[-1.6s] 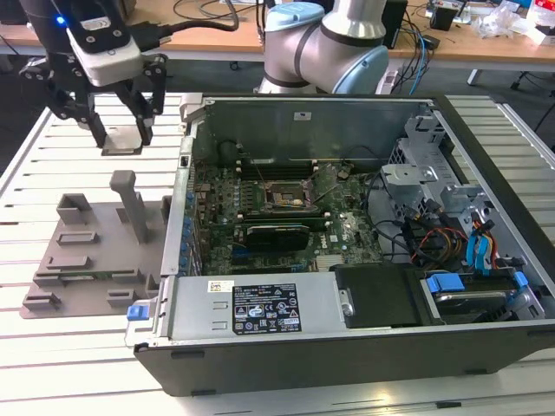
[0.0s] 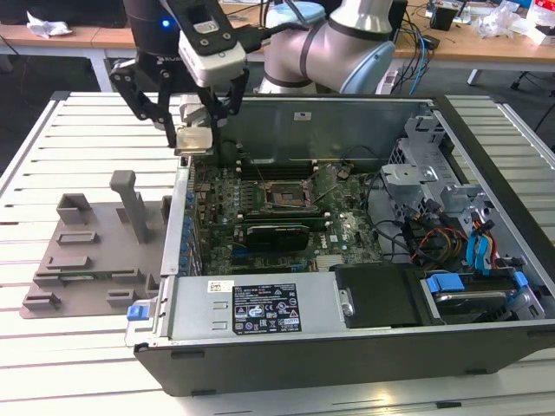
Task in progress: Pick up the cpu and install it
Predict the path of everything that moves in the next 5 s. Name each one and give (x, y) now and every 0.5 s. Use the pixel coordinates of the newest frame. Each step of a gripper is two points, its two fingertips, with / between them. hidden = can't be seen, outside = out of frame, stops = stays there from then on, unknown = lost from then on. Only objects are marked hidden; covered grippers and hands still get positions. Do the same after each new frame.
silver square CPU: (194, 141) (211, 143) (229, 145) (246, 146) (263, 148) (278, 152) (293, 157) (307, 163) (318, 165) (325, 166) (326, 166)
gripper: (211, 144)/(175, 146) (230, 144)/(194, 146) (246, 144)/(210, 146) (262, 144)/(227, 147) (278, 148)/(244, 150) (293, 152)/(260, 154) (309, 159)/(277, 161) (320, 163)/(289, 165) (328, 165)/(297, 167) (340, 167)/(310, 169) (346, 168)/(316, 170)

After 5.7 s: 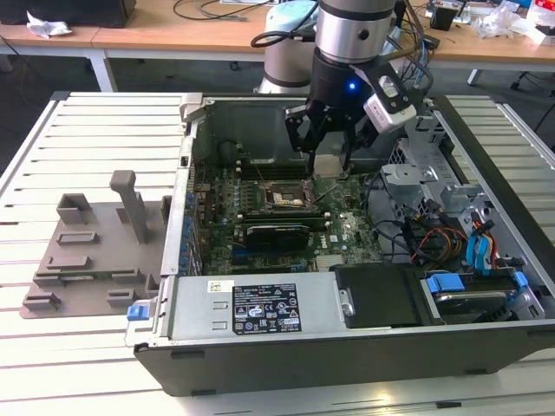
silver square CPU: (328, 166) (326, 166) (325, 166) (323, 166) (322, 166) (312, 167) (306, 167) (301, 167) stops
gripper: (341, 167)/(312, 169) (338, 168)/(310, 170) (336, 163)/(308, 165) (335, 162)/(307, 164) (333, 166)/(306, 168) (326, 167)/(299, 169) (313, 167)/(286, 169) stops

